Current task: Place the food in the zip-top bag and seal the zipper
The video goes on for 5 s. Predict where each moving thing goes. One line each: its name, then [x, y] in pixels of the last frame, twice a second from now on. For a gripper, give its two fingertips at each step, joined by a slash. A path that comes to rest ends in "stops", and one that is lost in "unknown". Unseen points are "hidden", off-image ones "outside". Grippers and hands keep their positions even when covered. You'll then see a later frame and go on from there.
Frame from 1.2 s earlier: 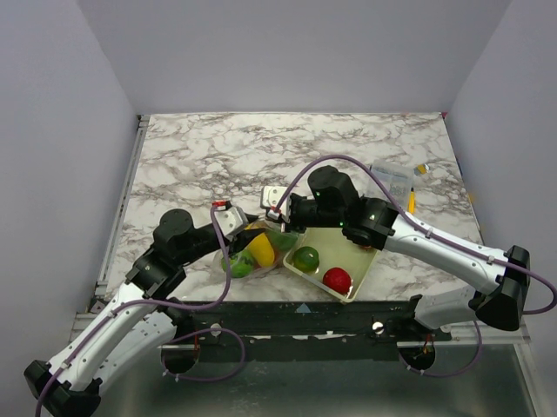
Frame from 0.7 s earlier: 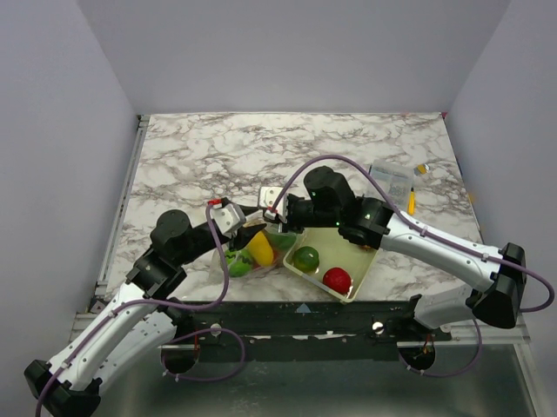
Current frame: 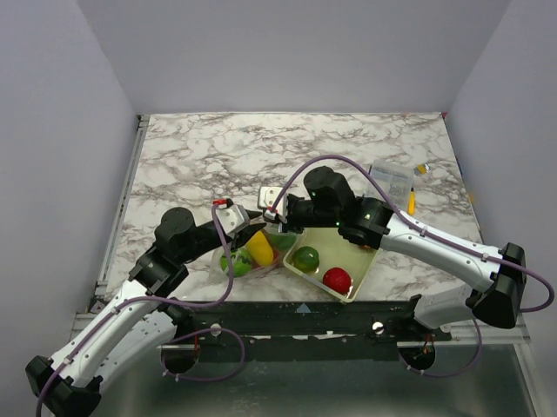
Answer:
clear zip-top bag of toy food: [256, 248] [254, 246] [256, 238] [261, 226] [267, 214] [272, 206] [274, 203] [271, 196] [265, 188] [251, 180] [238, 176]
robot's left gripper: [263, 215]/[267, 223] [260, 212]/[261, 214] [257, 210]/[258, 212] [250, 212]/[251, 214] [245, 217]/[246, 218] [243, 219]/[245, 221] [240, 217]/[244, 221] [190, 196]/[222, 207] [179, 196]/[213, 204] stops
robot's right gripper: [264, 219]/[264, 219] [262, 210]/[262, 210] [266, 191]/[266, 191] [278, 174]/[278, 174] [289, 162]/[289, 162] [303, 155]/[303, 155] [302, 154]/[302, 154] [295, 149]/[295, 149] [285, 145]/[285, 145] [280, 141]/[280, 141] [274, 143]/[287, 141]

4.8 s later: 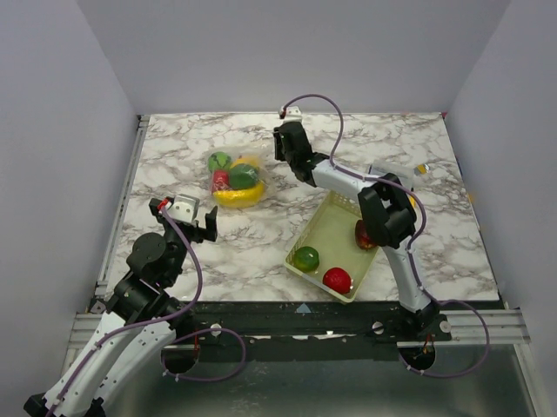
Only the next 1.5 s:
robot's left gripper: [182, 196]/[216, 205] [182, 195]/[217, 205] [175, 186]/[211, 193] [164, 184]/[200, 191]
robot's right gripper: [277, 146]/[284, 145] [287, 142]/[308, 137] [360, 160]/[392, 156] [403, 176]/[430, 177]

